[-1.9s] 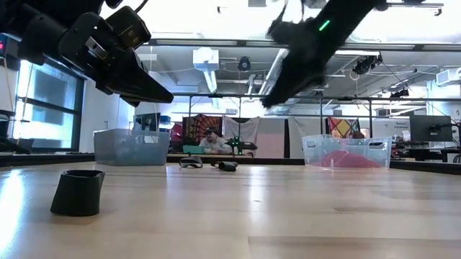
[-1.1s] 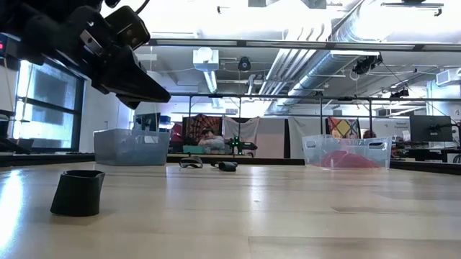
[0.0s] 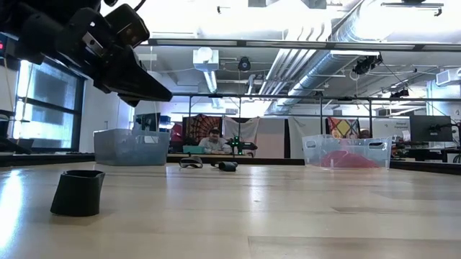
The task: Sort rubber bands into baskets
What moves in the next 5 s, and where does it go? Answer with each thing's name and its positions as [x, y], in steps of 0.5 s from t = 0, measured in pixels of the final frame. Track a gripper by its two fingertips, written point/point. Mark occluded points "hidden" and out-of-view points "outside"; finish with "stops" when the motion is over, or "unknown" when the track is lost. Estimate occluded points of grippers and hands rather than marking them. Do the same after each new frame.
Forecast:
black rubber band: [228, 166] [228, 166] [228, 166] [228, 166] [230, 166] [253, 129] hidden hidden hidden hidden hidden
robot's right gripper: outside [326, 122]/[326, 122] [254, 125]/[262, 128] [216, 146]/[234, 147] [217, 169]/[232, 170] [239, 142]/[239, 142] [382, 63]/[382, 63] outside outside outside outside

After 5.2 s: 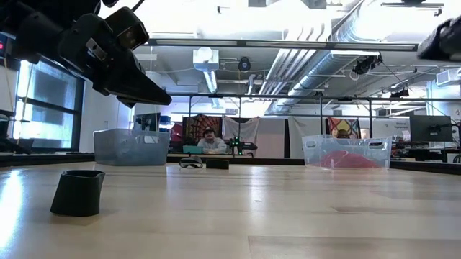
robot's left gripper: [170, 101]/[170, 101] [170, 102]/[170, 102] [170, 101]/[170, 101] [170, 102]/[170, 102] [171, 101]/[171, 101] [170, 102]/[170, 102] [170, 101]/[170, 101] [184, 105]/[184, 105] [192, 111]/[192, 111] [199, 136]/[199, 136] [216, 149]/[216, 154]
robot's right gripper: outside outside outside outside outside outside outside [455, 85]/[452, 84] [308, 124]/[308, 124] [272, 141]/[272, 141] [270, 142]/[270, 142]

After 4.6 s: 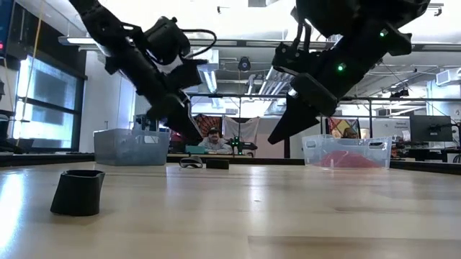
black rubber band: [218, 164] [218, 164] [218, 164] [226, 152] [242, 131] [246, 125] [277, 91] hidden hidden hidden hidden
robot's left gripper: [202, 139]/[202, 139] [216, 154]/[215, 159] [211, 163]/[209, 166] [216, 155]/[216, 155] [241, 129]/[241, 129] [246, 124]/[246, 124] [251, 120]/[251, 118] [256, 113]/[256, 110] [231, 132]/[220, 132] [160, 125]/[131, 124] [113, 130]/[64, 126]
robot's right gripper: [271, 141]/[271, 141] [270, 142]/[270, 142] [269, 141]/[269, 141] [267, 135]/[267, 135] [256, 124]/[262, 121] [253, 120]/[257, 120] [285, 85]/[285, 86] outside outside outside outside

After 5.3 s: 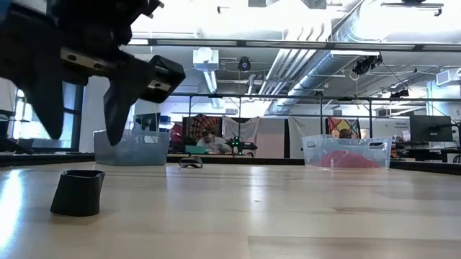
wide black rubber band: [77, 193] [77, 193] [85, 193] [196, 72] hidden hidden hidden hidden hidden hidden hidden
robot's left gripper: [114, 142]/[62, 137] [110, 172]/[56, 169] [92, 196]/[70, 197] [188, 78]/[188, 78] [236, 9]/[236, 9] [237, 10]/[237, 10] [239, 6]/[239, 6] [236, 25]/[234, 16] [235, 46]/[234, 39] [231, 72]/[230, 67] [212, 111]/[213, 110]
robot's right gripper: outside outside outside outside/[436, 15] outside outside outside outside outside outside outside

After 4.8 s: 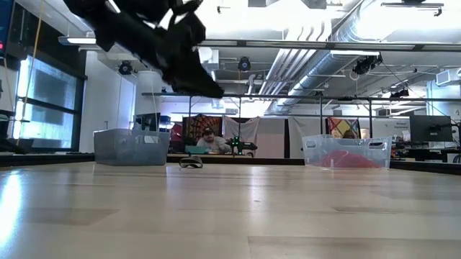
curled black rubber band: [191, 163] [191, 163] [191, 163] [190, 160] [196, 147] [226, 96] [249, 53] [249, 42] [256, 38] hidden hidden
robot's left gripper: [223, 95]/[224, 92] [194, 128]/[195, 129] [195, 132]/[196, 135] [196, 154]/[196, 159] [192, 154]/[192, 154] [222, 105]/[221, 105] [251, 53]/[251, 53] [254, 39]/[254, 39] [257, 46]/[256, 42] [264, 44]/[260, 32] [262, 51]/[257, 38]
robot's right gripper: outside outside outside outside outside [376, 8]/[371, 21] [286, 39]/[290, 38] [261, 31]/[263, 30] [264, 27]/[264, 27] [385, 13]/[385, 13] outside

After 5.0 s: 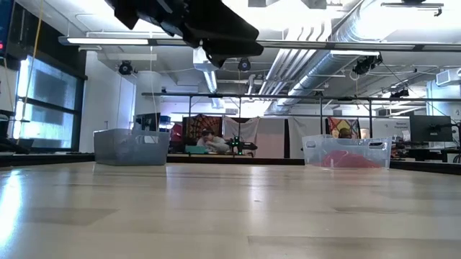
robot's left gripper: [262, 51]/[257, 38] [259, 56]/[254, 43] [258, 57]/[254, 43] [255, 62]/[250, 49] [253, 65]/[248, 53] [252, 65]/[248, 53] [253, 64]/[248, 51] [254, 63]/[249, 50] [254, 63]/[249, 50] [260, 54]/[256, 41] [276, 35]/[275, 26]

